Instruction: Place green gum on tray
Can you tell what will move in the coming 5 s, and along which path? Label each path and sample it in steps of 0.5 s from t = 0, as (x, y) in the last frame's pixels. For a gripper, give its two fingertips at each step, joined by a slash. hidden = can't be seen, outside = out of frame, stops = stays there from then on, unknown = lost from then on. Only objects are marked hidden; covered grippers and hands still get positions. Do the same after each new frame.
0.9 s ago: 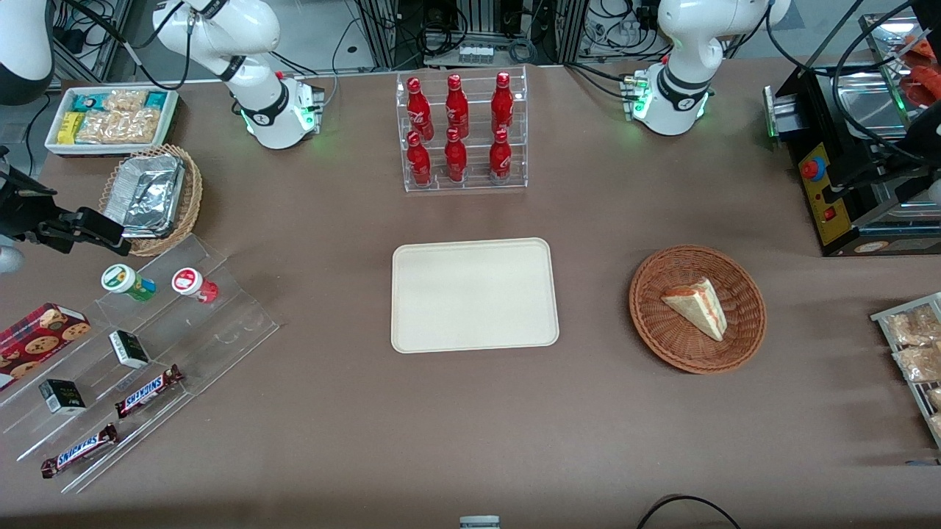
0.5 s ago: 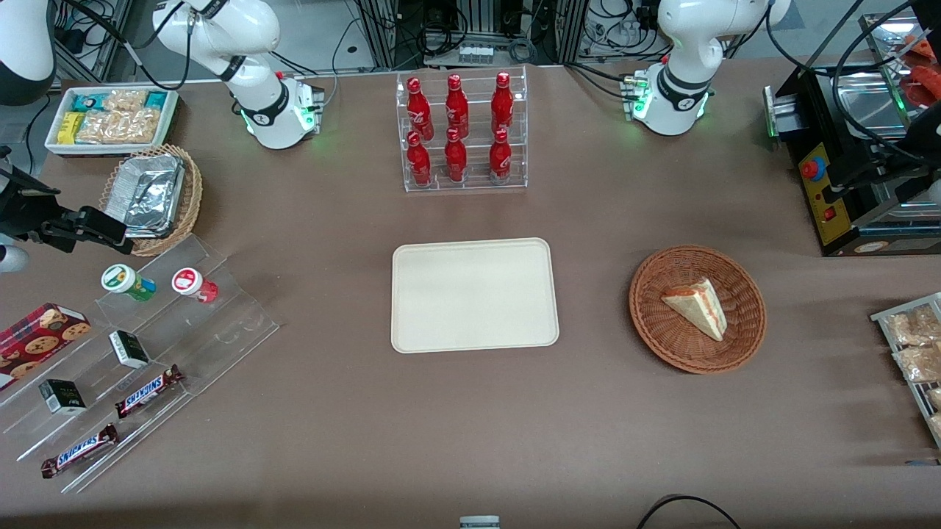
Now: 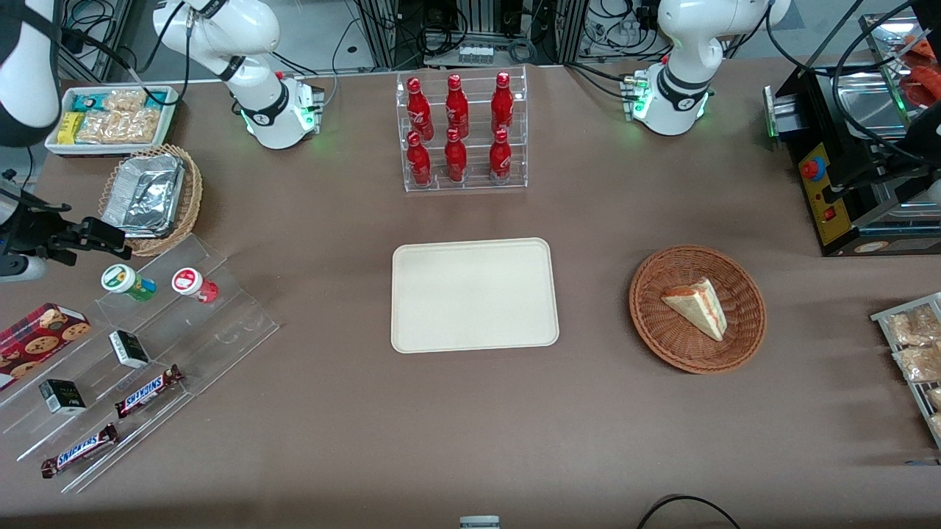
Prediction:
green gum bottle with white lid: (128, 282) (128, 282) (128, 282) (128, 282) (128, 282) (127, 282) (121, 271) (215, 256) (285, 251) hidden hidden
gripper: (77, 262)/(128, 256) (65, 289)/(114, 266) (84, 293)/(130, 270) (95, 295)/(140, 272) (99, 296)/(142, 273) (111, 293)/(137, 279) (92, 282)/(121, 265) (186, 266)/(216, 252) (334, 265)/(365, 259) (432, 292)/(458, 290) (455, 288)/(479, 286)

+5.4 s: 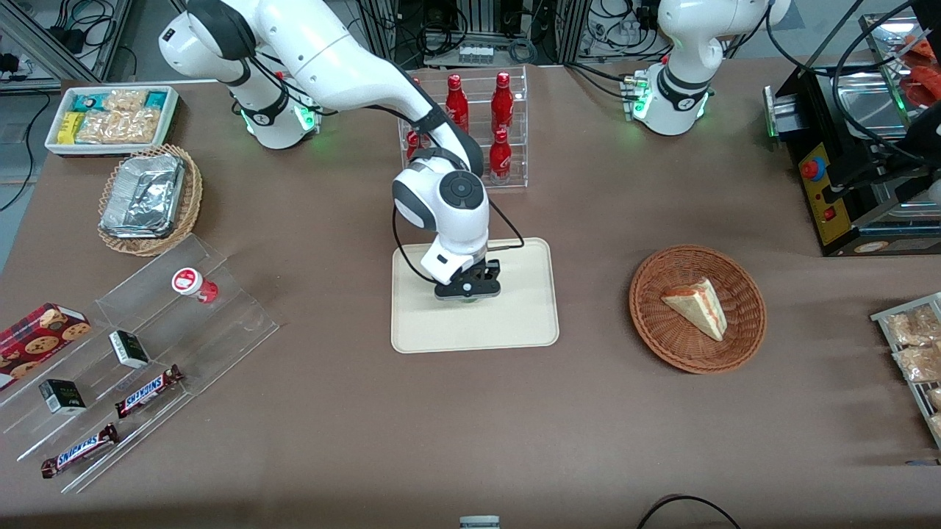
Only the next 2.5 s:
gripper: (456, 290)/(480, 289) (453, 289)/(489, 287) (427, 293)/(470, 291) (357, 290)/(405, 287) (256, 267)/(307, 264) (154, 235)/(205, 239)

